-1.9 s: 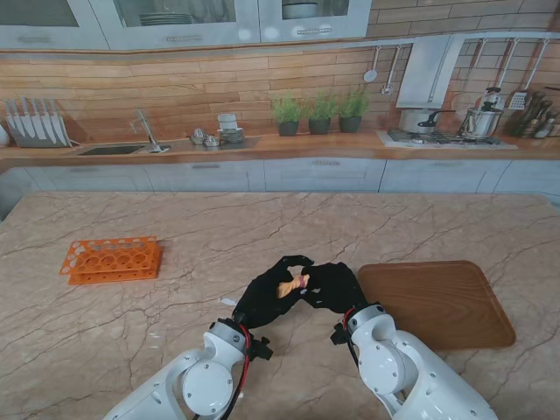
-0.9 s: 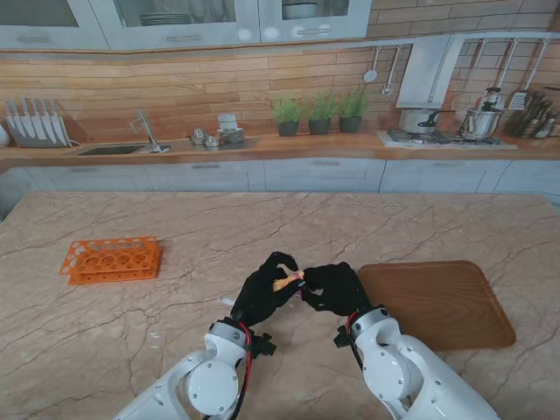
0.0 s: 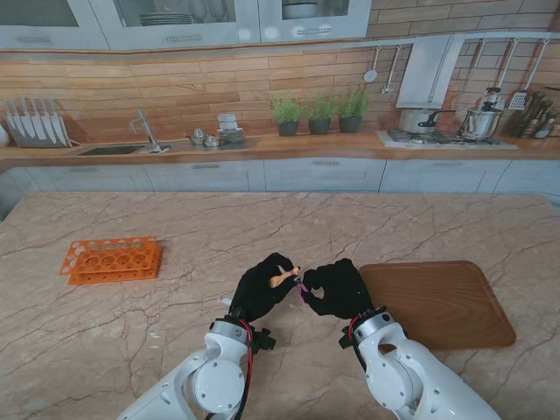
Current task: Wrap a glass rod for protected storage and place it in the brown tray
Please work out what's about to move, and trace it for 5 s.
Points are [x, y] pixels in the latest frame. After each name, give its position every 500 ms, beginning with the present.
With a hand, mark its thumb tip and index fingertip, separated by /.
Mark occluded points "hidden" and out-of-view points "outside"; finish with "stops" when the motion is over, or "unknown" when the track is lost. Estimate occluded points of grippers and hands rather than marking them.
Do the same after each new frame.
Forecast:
glass rod wrapped in orange cloth: [276, 283] [274, 281] [273, 282] [273, 286] [276, 294] [279, 299] [278, 301] stops
pink rubber band: [300, 283] [298, 283] [297, 282] [297, 284] [302, 289] [304, 292] [304, 292] [304, 293] [304, 294] [299, 296] [296, 297]
left hand: [297, 278]/[292, 269] [294, 275]/[288, 266] [293, 276]/[287, 268] [293, 283]/[288, 274] [297, 293]/[293, 283] [301, 300]/[298, 289] [300, 303]/[298, 291] [301, 304]/[299, 293] [303, 307]/[301, 294] [303, 306]/[297, 291] [302, 305]/[295, 288]

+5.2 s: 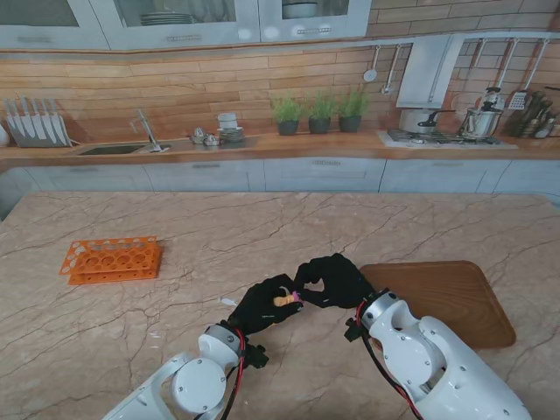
glass rod wrapped in orange cloth: [279, 304] [277, 308] [277, 307] [278, 303] [278, 300] [276, 297] [276, 293] [278, 287] [279, 279] [280, 275] [288, 274]
pink rubber band: [296, 297] [294, 293] [295, 290] [296, 286] [294, 287] [290, 283] [285, 276] [283, 269] [282, 264] [285, 263] [296, 261]
left hand: [301, 304]/[294, 288] [298, 295]/[294, 283] [298, 291]/[293, 279] [298, 291]/[296, 276] [295, 294]/[295, 272] [292, 290]/[292, 270] [293, 276]/[291, 265] [289, 268]/[292, 257] [289, 264]/[294, 250] [295, 266]/[298, 247] [303, 266]/[304, 248]
right hand: [300, 293]/[297, 285] [297, 302]/[293, 281] [297, 304]/[290, 281] [302, 304]/[294, 276] [300, 301]/[293, 274] [293, 299]/[290, 273] [288, 298]/[290, 268] [282, 294]/[288, 263] [280, 290]/[285, 260] [285, 285]/[287, 258] [293, 281]/[297, 255]

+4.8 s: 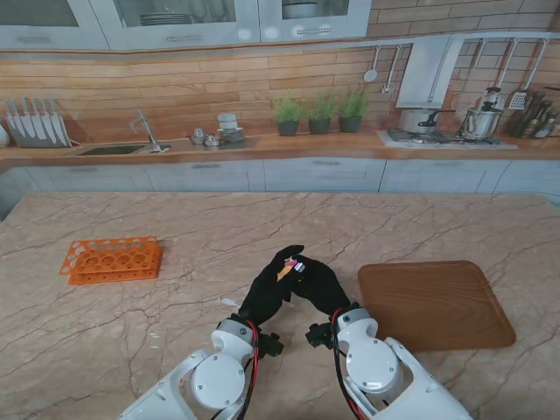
glass rod wrapped in orange cloth: [285, 275] [292, 272] [314, 267] [341, 262] [379, 271] [431, 301] [433, 306] [431, 304] [434, 304] stops
pink rubber band: [291, 262] [304, 259] [326, 253] [351, 247] [382, 254] [418, 284] [418, 292] [410, 292] [410, 290] [411, 289] hidden
left hand: [301, 266]/[304, 248] [306, 266]/[305, 250] [297, 264]/[297, 250] [284, 262]/[287, 249] [271, 258]/[274, 246] [259, 255]/[262, 242] [253, 254]/[256, 241] [251, 254]/[253, 241] [249, 256]/[249, 241] [246, 258]/[245, 241] [226, 266]/[229, 248]
right hand: [290, 283]/[293, 257] [300, 277]/[305, 252] [320, 271]/[326, 246] [343, 264]/[350, 240] [378, 272]/[379, 247] [426, 299]/[417, 276] [427, 305]/[418, 282] [422, 304]/[412, 280] [421, 303]/[413, 276] [421, 303]/[414, 272] [367, 316]/[369, 284]

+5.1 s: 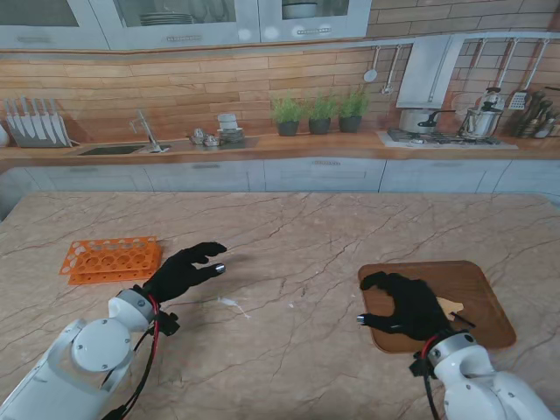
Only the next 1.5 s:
left hand: [223, 268]/[227, 249] [207, 311]/[214, 275] [199, 328]/[208, 288] [191, 346]/[202, 303]
right hand: [359, 318]/[361, 286] [326, 342]/[326, 299] [319, 356]/[319, 310] [312, 371]/[312, 322]

